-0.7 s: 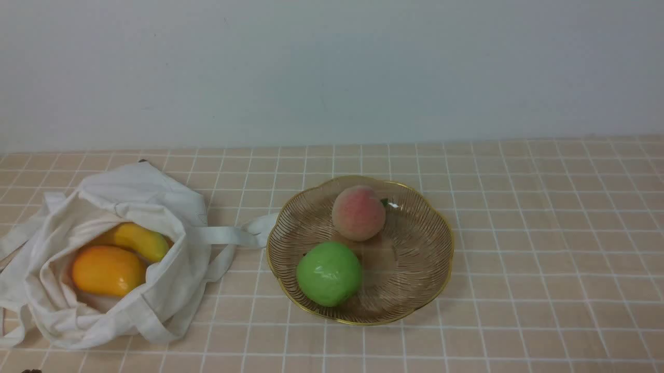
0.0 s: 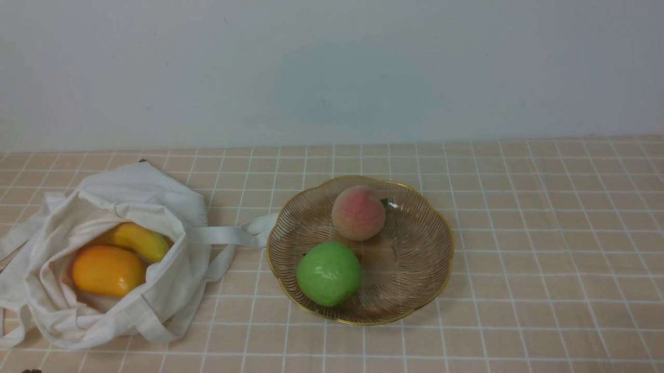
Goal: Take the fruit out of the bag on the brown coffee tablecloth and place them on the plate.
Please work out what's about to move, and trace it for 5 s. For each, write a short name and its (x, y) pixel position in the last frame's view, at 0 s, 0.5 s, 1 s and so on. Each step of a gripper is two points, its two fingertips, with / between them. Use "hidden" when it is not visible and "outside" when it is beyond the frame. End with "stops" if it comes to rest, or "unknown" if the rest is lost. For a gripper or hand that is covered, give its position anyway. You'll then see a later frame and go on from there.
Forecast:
yellow banana: (129, 241) (129, 241) (129, 241) (129, 241) (129, 241) (136, 246) (142, 246) (145, 247) (148, 249) (151, 250) (186, 209)
orange mango: (108, 270) (108, 270) (108, 270) (108, 270) (108, 270) (109, 274) (111, 275) (113, 275) (118, 279) (127, 285) (134, 284)
white cloth bag: (114, 259) (114, 259) (114, 259) (114, 259) (114, 259) (115, 259) (116, 258) (117, 258) (120, 260) (124, 263) (126, 265)
robot's left gripper: outside outside (61, 297)/(61, 297) (118, 277)/(118, 277) (136, 239)/(152, 260) (137, 235)/(144, 266) (150, 260)/(150, 260) (159, 240)/(166, 266) (171, 234)/(175, 263) (166, 228)/(173, 248) (143, 176)/(158, 194)

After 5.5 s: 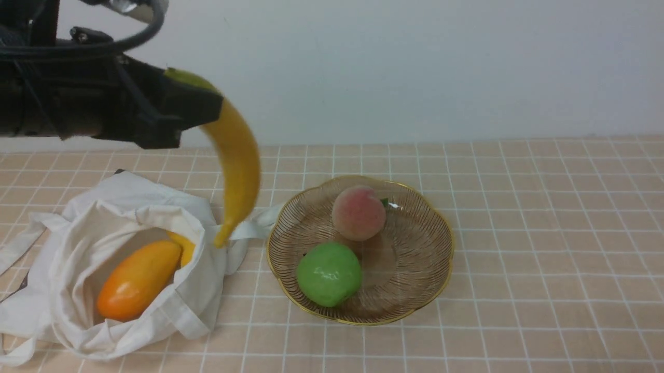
yellow banana: (232, 151) (405, 222) (396, 231) (388, 239) (379, 254) stops
pink peach: (359, 212) (359, 212) (339, 214) (320, 217) (311, 225) stops
robot's left gripper: (202, 91)/(223, 103) (374, 162)/(394, 166) (361, 175)/(402, 184) (342, 81)/(364, 93) (107, 101)/(107, 101) outside outside outside outside stops

